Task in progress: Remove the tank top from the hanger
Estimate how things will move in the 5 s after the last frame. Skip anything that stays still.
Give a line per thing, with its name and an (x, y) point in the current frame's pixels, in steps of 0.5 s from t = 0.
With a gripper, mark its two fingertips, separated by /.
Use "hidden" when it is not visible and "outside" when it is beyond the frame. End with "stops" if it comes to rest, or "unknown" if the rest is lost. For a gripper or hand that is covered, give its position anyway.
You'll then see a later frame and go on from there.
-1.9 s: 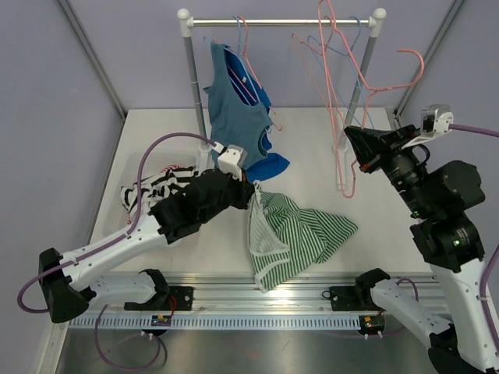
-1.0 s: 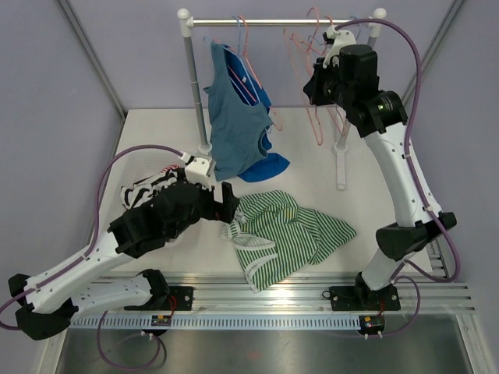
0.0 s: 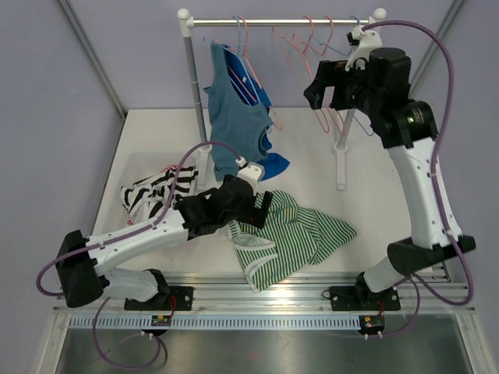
green striped tank top: (288, 236) (290, 237) (272, 232) (208, 197) (168, 188) (157, 194) stops
robot's left gripper: (242, 201)/(267, 213) (268, 217)/(290, 230) (269, 225)/(269, 225) (196, 170)/(196, 170) (119, 152)/(119, 152) (149, 180)/(149, 180) (151, 189)/(154, 188) (116, 173)/(144, 158) (122, 181)/(154, 171) (131, 180)/(162, 172) (137, 179)/(168, 172)
robot's right gripper: (307, 92)/(338, 89) (350, 130)/(385, 122) (341, 148)/(372, 136) (343, 147)/(374, 133) (334, 148)/(364, 135) (325, 147)/(353, 133) (302, 135)/(325, 123) (277, 93)/(296, 88) (255, 84)/(268, 79) (255, 84)/(262, 81) (247, 80)/(253, 77)

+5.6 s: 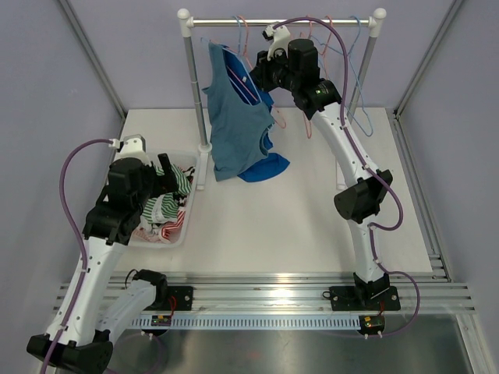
bright blue tank top: (253, 125) (259, 122) (266, 119) (278, 127) (299, 159) (316, 194) (321, 210) (315, 209) (305, 208) (297, 213) (296, 220)
pink hanger: (249, 75) (260, 71) (272, 67) (288, 78) (315, 120) (335, 163) (341, 184) (334, 188) (328, 194) (317, 188) (318, 133)
robot's left gripper: (143, 179)/(174, 173) (147, 179)/(177, 174) (148, 180)/(178, 175) (147, 179)/(177, 175) (162, 167)/(192, 165) (245, 142)/(273, 151) (277, 143)/(300, 158) (284, 148)/(284, 148) (240, 142)/(240, 142) (247, 164)/(248, 164) (256, 190)/(256, 190)
robot's right gripper: (249, 76)/(253, 74) (249, 75)/(250, 75) (262, 58)/(263, 58) (285, 71)/(285, 71) (319, 109)/(320, 109) (345, 178)/(345, 178) (341, 189)/(342, 188) (338, 187)/(338, 186) (336, 207)/(336, 206) (323, 206)/(323, 205) (316, 158)/(316, 157)

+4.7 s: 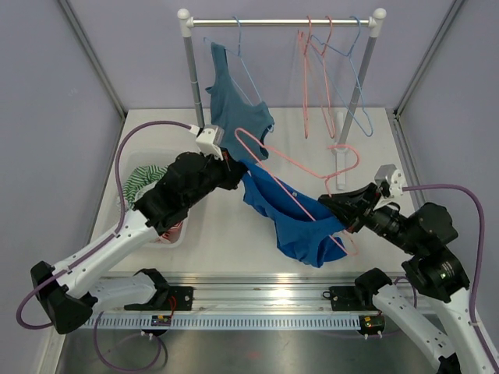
bright blue tank top: (295, 216) (293, 225) (289, 232) (288, 232) (288, 232) (288, 232) (288, 232) (288, 232) (288, 232) (290, 234) (293, 238)
pink hanger: (305, 76) (304, 76) (304, 76) (304, 76) (307, 76) (317, 76) (333, 76) stops
pink hanger: (309, 181) (326, 112) (323, 94) (302, 89) (295, 66) (308, 69) (330, 71) (327, 75) stops
pink hanger: (324, 76) (324, 76) (323, 76) (322, 76) (322, 76) (326, 76) (337, 76) stops
robot's left gripper: (247, 165)/(247, 165) (263, 202)/(263, 202) (237, 199)/(257, 207) (205, 185)/(233, 194) (186, 199)/(214, 209) (187, 201)/(215, 212) (187, 200)/(215, 210) (201, 198)/(229, 207) (230, 199)/(257, 211) (279, 216)/(301, 232) (293, 238)/(302, 246)
robot's right gripper: (320, 196)/(321, 195) (312, 141)/(312, 141) (330, 107)/(331, 107) (307, 94)/(308, 94) (288, 62)/(289, 62) (310, 74)/(311, 73) (332, 72)/(333, 72) (318, 77)/(343, 76) (339, 93)/(374, 92) (340, 148)/(370, 142) (337, 161)/(366, 153)

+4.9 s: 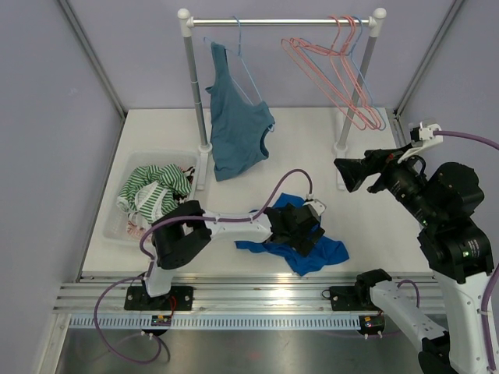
bright blue tank top: (294, 238) (292, 241) (238, 221) (184, 202) (154, 194) stops
teal tank top: (236, 125) (236, 125) (236, 125) (236, 125) (236, 125) (236, 125) (236, 125) (236, 125) (236, 125) (236, 124) (242, 115)
light blue hanger: (239, 76) (239, 76) (239, 76) (239, 76) (239, 76) (239, 76) (239, 76) (239, 76) (239, 76) (239, 75) (247, 63)
robot's left gripper: (286, 231)/(306, 248) (287, 241)/(288, 242) (226, 182)/(227, 183) (141, 154)/(142, 154) (153, 187)/(154, 186) (144, 190)/(159, 186) (126, 166)/(158, 156) (146, 183)/(176, 180) (155, 182)/(184, 181) stops
robot's right gripper: (337, 159)/(366, 151) (337, 162)/(366, 153) (337, 160)/(365, 150) (333, 155)/(359, 144) (321, 156)/(345, 144) (312, 156)/(333, 144) (289, 120)/(307, 112) (251, 88)/(271, 82) (250, 85)/(257, 82) (248, 87)/(248, 87) (251, 75)/(251, 75)

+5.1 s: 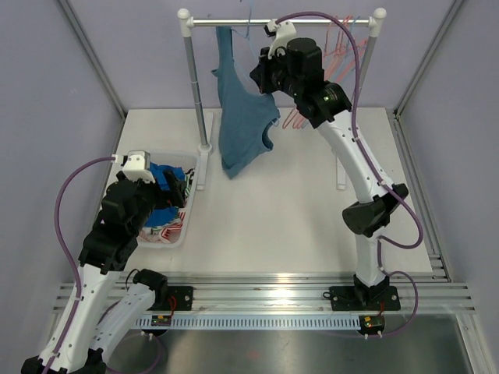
teal tank top: (242, 114) (269, 133) (283, 174) (289, 195) (287, 197) (285, 198) (285, 203) (289, 223) (284, 236) stops
light blue hanger: (249, 61) (267, 83) (288, 126) (297, 148) (296, 152) (299, 161) (307, 172) (310, 134) (309, 97) (303, 97) (318, 64)
robot's left gripper: (155, 182)/(185, 181) (154, 175)/(184, 175) (210, 138)/(238, 146) (250, 132)/(269, 138) (255, 128)/(258, 129) (237, 119)/(237, 119) (224, 127)/(224, 127) (254, 179)/(254, 179) (248, 197)/(249, 197) (229, 191)/(255, 202) (206, 198)/(234, 209)
robot's right gripper: (253, 74)/(253, 74) (275, 100)/(275, 100) (302, 155)/(302, 155) (307, 168)/(307, 168) (307, 171)/(307, 171) (309, 185)/(309, 185) (323, 199)/(323, 199) (310, 157)/(310, 157) (307, 131)/(307, 131) (302, 116)/(302, 116) (319, 73)/(319, 73)

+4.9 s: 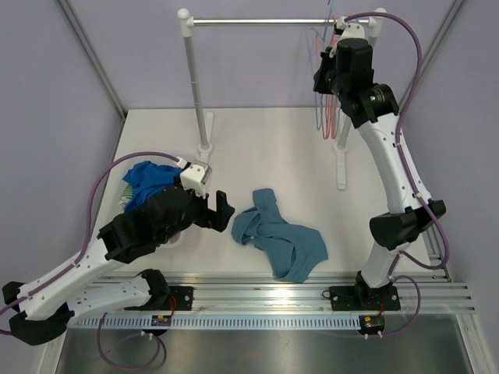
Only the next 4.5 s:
teal tank top: (281, 238) (281, 238) (281, 238) (281, 238) (285, 240) (270, 235) (198, 173) (155, 185) (149, 200) (148, 202)
light blue hanger: (318, 62) (315, 72) stops
robot's left gripper: (206, 197)/(234, 208) (207, 200)/(235, 212) (226, 199)/(253, 212) (262, 213)/(283, 229) (275, 230)/(288, 240) (263, 219)/(264, 219) (187, 135)/(189, 135) (132, 162)/(133, 162) (155, 192)/(156, 192) (144, 189)/(161, 186)
robot's right gripper: (318, 77)/(318, 77) (313, 88)/(313, 88) (304, 89)/(334, 90) (339, 135)/(370, 130) (327, 162)/(354, 152) (329, 164)/(355, 151) (326, 163)/(353, 150) (324, 162)/(350, 149) (321, 165)/(346, 151) (323, 169)/(348, 154)

